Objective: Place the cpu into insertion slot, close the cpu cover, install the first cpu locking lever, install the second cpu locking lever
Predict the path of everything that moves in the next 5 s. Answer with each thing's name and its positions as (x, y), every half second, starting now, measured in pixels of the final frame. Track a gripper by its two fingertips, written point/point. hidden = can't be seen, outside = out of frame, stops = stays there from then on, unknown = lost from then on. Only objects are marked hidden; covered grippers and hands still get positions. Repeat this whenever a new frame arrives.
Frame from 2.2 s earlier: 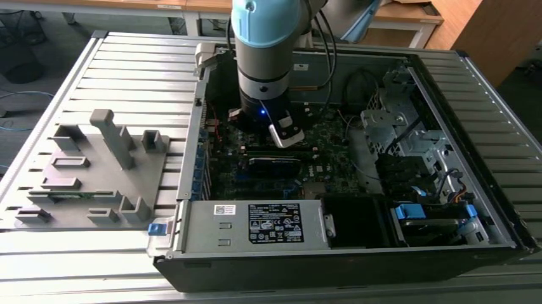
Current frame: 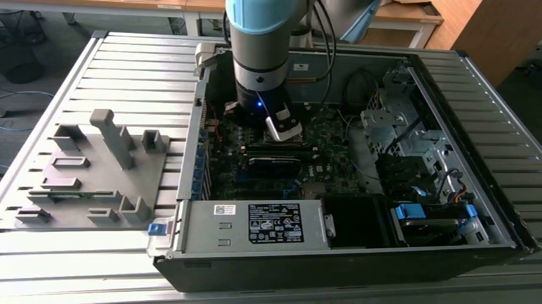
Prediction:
gripper: (265, 136)/(265, 136) (265, 135)/(265, 135) (265, 137)/(265, 137) (267, 137)/(266, 137) (273, 137)/(273, 137) (277, 136)/(277, 136) (277, 135)/(277, 135) (277, 133)/(277, 133) (280, 132)/(280, 132) (285, 132)/(285, 132) (286, 130)/(285, 130)

